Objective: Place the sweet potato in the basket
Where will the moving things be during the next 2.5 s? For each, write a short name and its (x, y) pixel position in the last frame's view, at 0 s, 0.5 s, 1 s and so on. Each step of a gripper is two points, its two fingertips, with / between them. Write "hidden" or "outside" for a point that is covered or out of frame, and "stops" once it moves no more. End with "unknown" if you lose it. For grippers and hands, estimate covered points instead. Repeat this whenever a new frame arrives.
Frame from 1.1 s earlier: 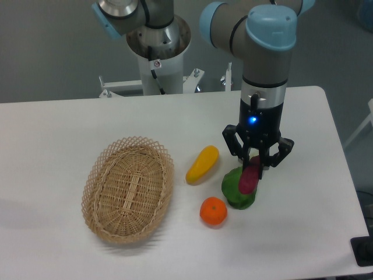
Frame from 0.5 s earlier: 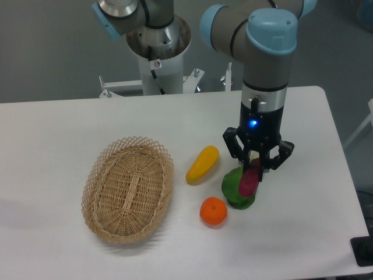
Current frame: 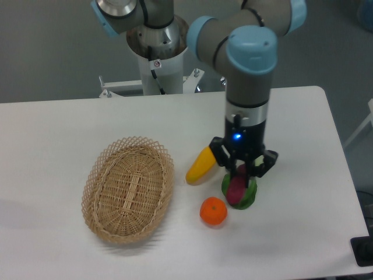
purple sweet potato: (237, 185) (187, 186) (139, 182) (124, 186) (126, 190) (126, 191)
gripper: (249, 184)/(237, 180) (193, 183)/(182, 181) (143, 180)/(133, 177) (130, 186)/(122, 183) (137, 189)/(111, 180) (170, 191)/(137, 186)

